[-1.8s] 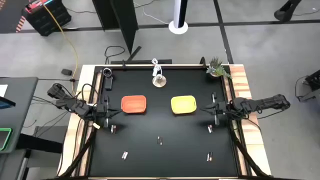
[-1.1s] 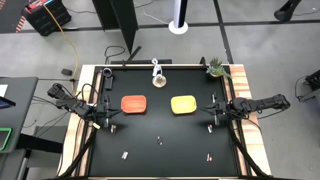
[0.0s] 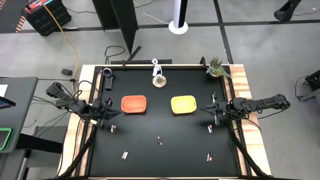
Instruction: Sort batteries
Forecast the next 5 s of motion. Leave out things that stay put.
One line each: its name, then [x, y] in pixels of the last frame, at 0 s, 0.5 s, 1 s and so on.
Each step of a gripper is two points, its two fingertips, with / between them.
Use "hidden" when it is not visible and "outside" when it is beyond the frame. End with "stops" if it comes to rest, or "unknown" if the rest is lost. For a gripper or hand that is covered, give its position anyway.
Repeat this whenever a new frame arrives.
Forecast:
black and silver battery: [114, 129] hidden hidden hidden hidden hidden [114, 129] [119, 129] [127, 128] [135, 127] [142, 127]
left gripper: [122, 111]/[122, 112] [127, 121]/[126, 125] [126, 127]/[124, 132] [119, 126]/[115, 131] [116, 126]/[112, 130] [115, 127]/[111, 129] [114, 127]/[110, 129] [114, 127]/[110, 129] [118, 126]/[113, 129] [122, 126]/[117, 130] [122, 127]/[118, 131]
right gripper: [199, 109]/[199, 109] [199, 109]/[199, 109] [200, 105]/[200, 106] [201, 100]/[201, 101] [201, 97]/[201, 98] [202, 95]/[202, 96] stops

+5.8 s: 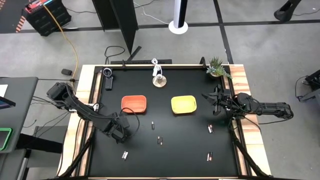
black and silver battery: [153, 125] [159, 125] [165, 124] [171, 124] [177, 123] [183, 123] [187, 122] [191, 122] [194, 122] stops
left gripper: [123, 129]/[119, 132] [123, 130]/[120, 132] [123, 130]/[121, 132] [124, 127]/[122, 128] [126, 115]/[125, 117] [128, 105]/[128, 108] [134, 108]/[133, 113] [143, 121]/[140, 126] [143, 129]/[140, 134] stops
right gripper: [202, 93]/[202, 94] [202, 93]/[202, 94] [202, 93]/[202, 94] [202, 93]/[202, 94] [202, 93]/[202, 94] [202, 93]/[202, 94] [201, 94]/[201, 96] [200, 100]/[200, 102] [198, 109]/[199, 113] [196, 116]/[199, 119] [194, 120]/[198, 123]

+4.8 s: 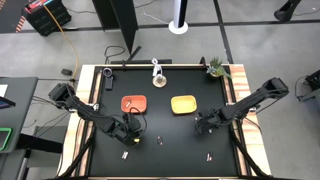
black and silver battery: [197, 122] [195, 121] [195, 120] [191, 121] [186, 111] hidden hidden [189, 107] stops
left gripper: [142, 130]/[139, 136] [142, 130]/[139, 136] [142, 130]/[139, 136] [142, 130]/[139, 136] [142, 130]/[139, 136] [143, 129]/[140, 135] [143, 129]/[143, 135] [144, 129]/[145, 135] [144, 128]/[146, 134] [152, 132]/[153, 138] [159, 136]/[157, 142]
right gripper: [195, 120]/[199, 123] [194, 120]/[198, 123] [194, 120]/[197, 122] [191, 120]/[192, 123] [187, 108]/[187, 111] [190, 106]/[191, 109] [197, 114]/[199, 118] [204, 123]/[208, 127] [208, 127]/[212, 130] [203, 129]/[207, 132] [199, 130]/[203, 134]

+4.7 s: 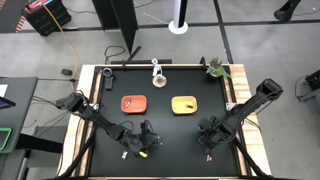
left gripper: [158, 134]/[158, 141] [159, 138]/[157, 143] [160, 138]/[157, 143] [160, 139]/[156, 143] [158, 139]/[155, 143] [152, 139]/[150, 143] [141, 134]/[140, 140] [132, 127]/[134, 135] stops
right gripper: [200, 130]/[203, 134] [198, 130]/[202, 134] [198, 130]/[201, 134] [195, 130]/[199, 135] [185, 133]/[189, 139] [170, 137]/[174, 143] [160, 140]/[163, 144] stops

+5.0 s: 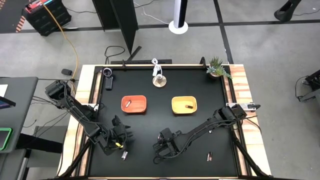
right gripper: [161, 140]/[165, 143] [163, 140]/[166, 143] [166, 141]/[169, 142] [166, 140]/[168, 142] [162, 138]/[165, 139] [158, 135]/[161, 137] [160, 130]/[162, 132] [161, 125]/[163, 127] [165, 119]/[167, 121] [182, 107]/[183, 109] [182, 105]/[183, 111]

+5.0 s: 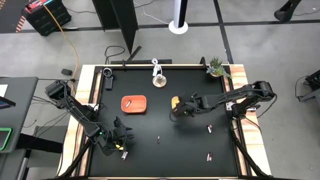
right gripper: [182, 105]/[183, 111] [162, 124]/[164, 131] [156, 136]/[160, 141] [156, 139]/[161, 142] [157, 139]/[161, 141] [157, 139]/[160, 141] [160, 134]/[162, 136] [163, 128]/[165, 130] [166, 122]/[168, 124] [173, 113]/[175, 116] [182, 105]/[182, 108]

